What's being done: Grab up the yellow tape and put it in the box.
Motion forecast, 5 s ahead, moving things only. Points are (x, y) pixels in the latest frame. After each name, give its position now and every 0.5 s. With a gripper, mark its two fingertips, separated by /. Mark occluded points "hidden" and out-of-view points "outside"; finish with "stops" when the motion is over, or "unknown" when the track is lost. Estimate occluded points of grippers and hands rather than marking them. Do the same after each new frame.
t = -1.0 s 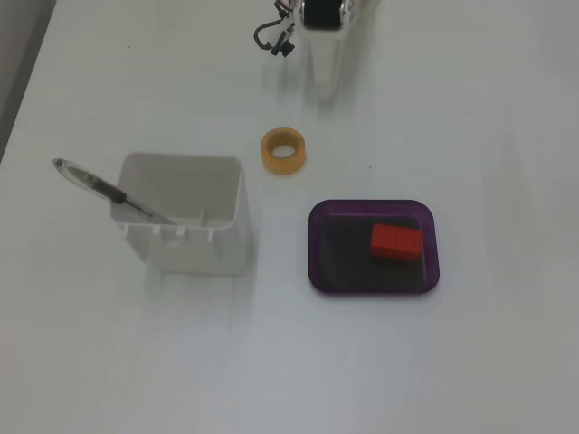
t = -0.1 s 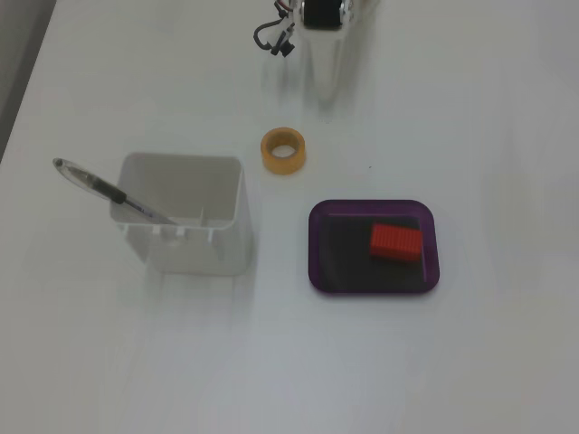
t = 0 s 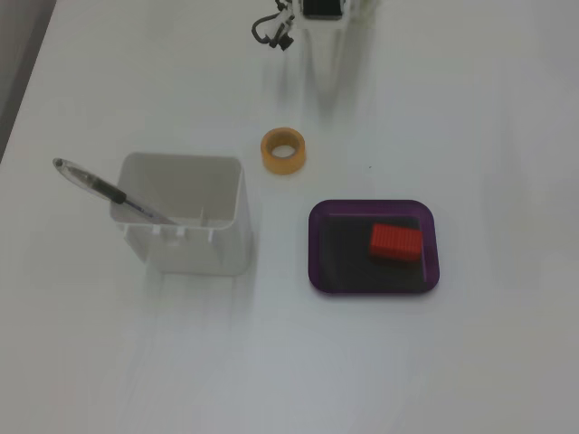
yellow tape roll: (283, 150) (283, 150) (283, 150) (284, 150) (285, 149) (289, 134) (352, 112) (351, 192) (349, 223) (343, 243) (341, 248)
gripper: (323, 85)/(323, 86) (319, 73)/(320, 76) (307, 105)/(309, 118) (282, 122)/(281, 135) (286, 122)/(286, 135) (288, 120)/(288, 120) (345, 110)/(345, 110) (349, 183)/(349, 183) (348, 221)/(348, 221) (334, 226)/(335, 233) (325, 183)/(328, 203)

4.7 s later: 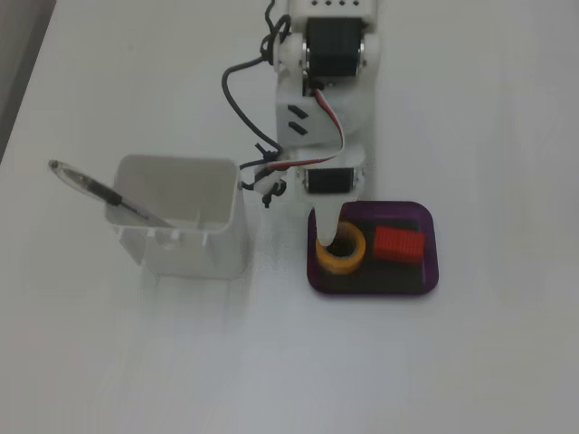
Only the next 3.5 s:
gripper: (325, 221)/(327, 238) (323, 151)/(325, 168) (326, 73)/(328, 88) (330, 71)/(329, 85) (329, 94)/(329, 102) (329, 100)/(329, 105) stops

